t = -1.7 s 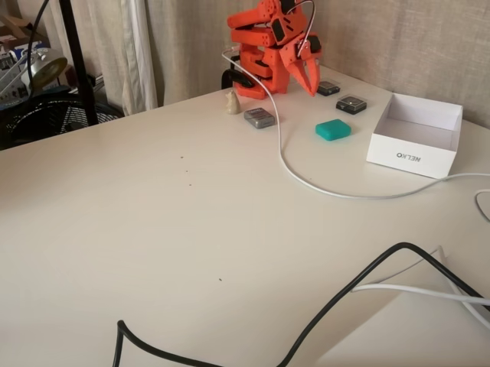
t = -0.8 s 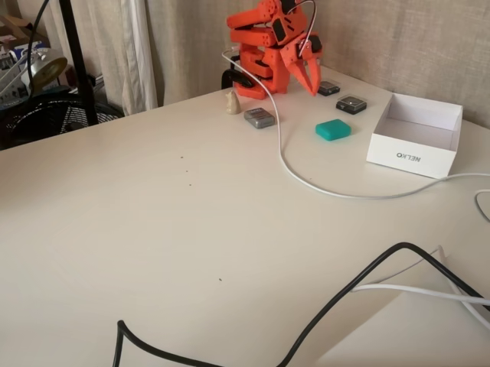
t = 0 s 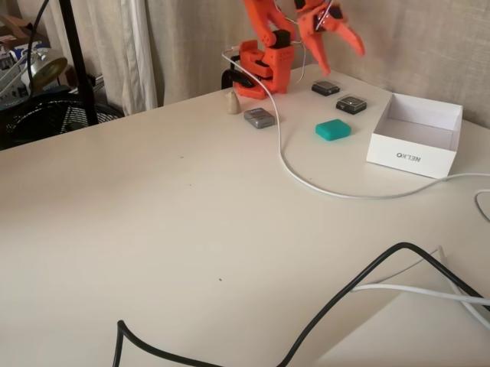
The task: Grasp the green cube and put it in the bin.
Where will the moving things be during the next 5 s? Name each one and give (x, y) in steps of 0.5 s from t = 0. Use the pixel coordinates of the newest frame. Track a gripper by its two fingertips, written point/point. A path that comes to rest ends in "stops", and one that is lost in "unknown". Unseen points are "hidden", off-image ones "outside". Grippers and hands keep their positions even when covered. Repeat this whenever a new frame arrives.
green block: (333, 129) (333, 129) (333, 129) (333, 129) (331, 129) (358, 105) (391, 75) (406, 100) (420, 125) (429, 140) (429, 140)
orange robot gripper: (328, 74)/(363, 55) (323, 96)/(356, 92) (318, 117)/(348, 129) (319, 125)/(348, 142) (321, 125)/(343, 139) (347, 104)/(372, 108) (380, 77)/(410, 72) (396, 73)/(432, 52) (412, 69)/(453, 32) (387, 69)/(428, 27) (327, 80)/(359, 51)

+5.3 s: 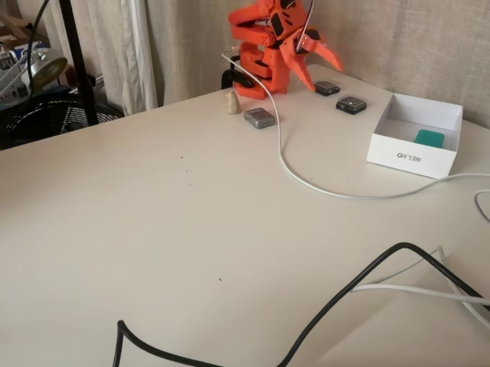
orange robot gripper: (314, 91)/(341, 70) (311, 96)/(326, 88) (311, 96)/(313, 94) stops

